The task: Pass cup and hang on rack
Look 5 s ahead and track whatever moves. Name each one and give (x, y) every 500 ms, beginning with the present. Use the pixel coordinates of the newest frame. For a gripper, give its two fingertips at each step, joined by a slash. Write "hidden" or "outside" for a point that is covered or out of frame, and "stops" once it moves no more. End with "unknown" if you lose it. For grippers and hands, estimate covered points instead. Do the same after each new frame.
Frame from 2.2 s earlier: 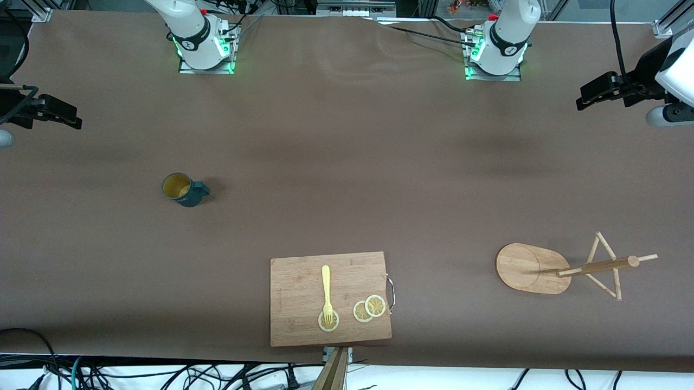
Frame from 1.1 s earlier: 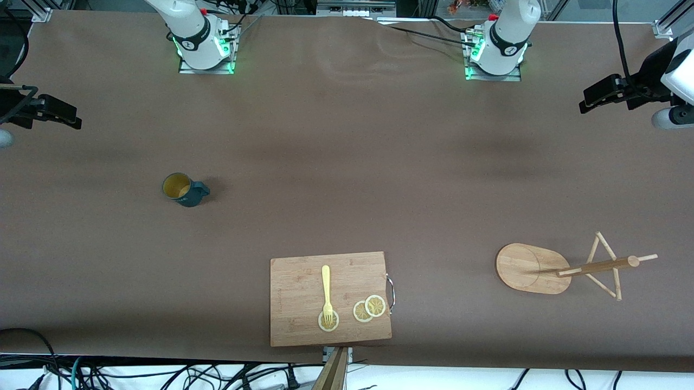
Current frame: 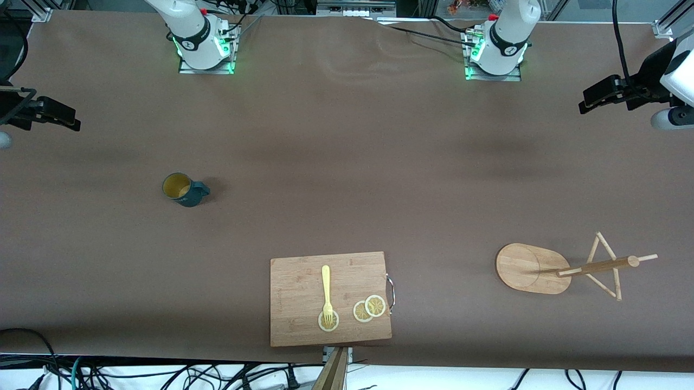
teal mug with yellow interior: (185, 190) (185, 190) (185, 190) (185, 190) (185, 190) (185, 190) (185, 191) (212, 190) (271, 187) (325, 183) (348, 178)
robot's right gripper: (32, 125)/(77, 126) (50, 146)/(92, 147) (97, 177)/(131, 177) (127, 186)/(158, 186) (145, 188)/(173, 188) (151, 186)/(178, 186) (163, 187)/(169, 187) (167, 198)/(168, 198) (230, 196)/(232, 196) (312, 180)/(313, 180) (352, 172)/(354, 172)

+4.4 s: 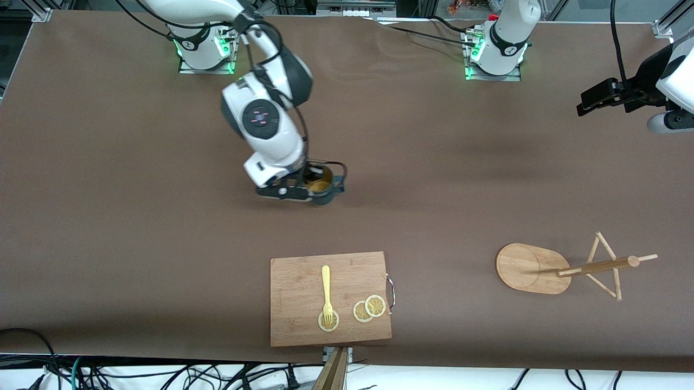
teal mug with yellow interior: (322, 184) (345, 178) (368, 173) (382, 169) stops
robot's left gripper: (580, 111)/(623, 108) (580, 111)/(623, 108) (580, 111)/(623, 108) (580, 111)/(623, 108) (570, 105)/(614, 103) (529, 113)/(570, 116) (495, 142)/(531, 146) (483, 149)/(508, 170) (450, 155)/(455, 185) (424, 145)/(420, 175) (402, 149)/(397, 177)
robot's right gripper: (303, 181)/(305, 182) (348, 174)/(349, 174) (364, 165)/(365, 165) (363, 164)/(372, 167) (324, 173)/(356, 178) (232, 199)/(268, 199) (154, 203)/(193, 200) (78, 185)/(119, 185) (17, 151)/(62, 150) (1, 132)/(49, 132) outside/(46, 126)

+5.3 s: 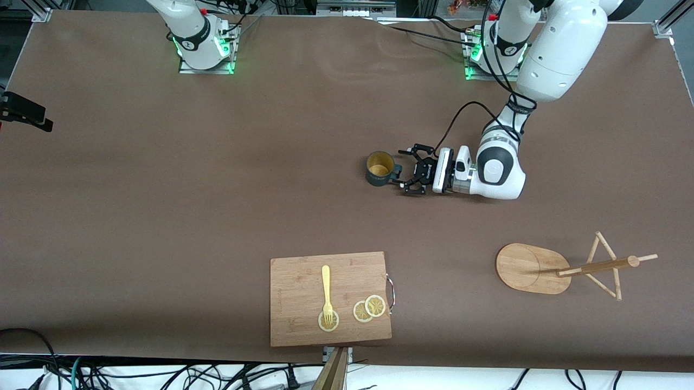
teal mug with yellow interior: (381, 169) (379, 167) (397, 159) (430, 147) (485, 145) (530, 154) (560, 176) (588, 200) (596, 217) (596, 230) (594, 238)
robot's left gripper: (398, 153)/(392, 180) (391, 167)/(389, 174) (395, 162)/(394, 169) (441, 147)/(439, 154) (501, 143)/(499, 150) (545, 149)/(541, 154) (587, 177)/(581, 179) (610, 194)/(603, 195) (614, 209)/(607, 209) (615, 222)/(608, 222) (612, 232)/(605, 231)

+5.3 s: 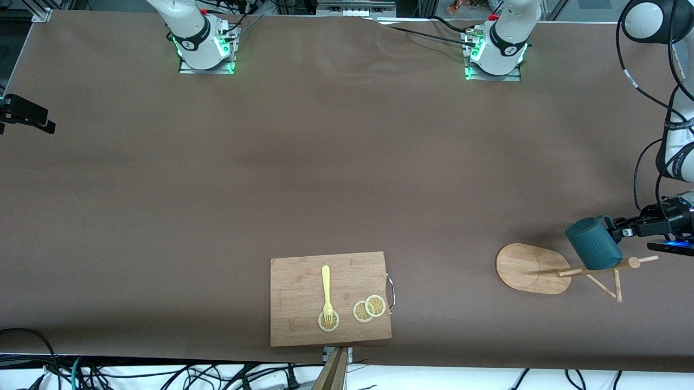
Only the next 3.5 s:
robot's left gripper: (610, 235)/(603, 234) (614, 236)/(606, 235) (642, 236)/(615, 233) (646, 217)/(640, 215) (617, 193)/(652, 193) (589, 183)/(634, 187) (585, 170)/(634, 177) (574, 142)/(619, 149)

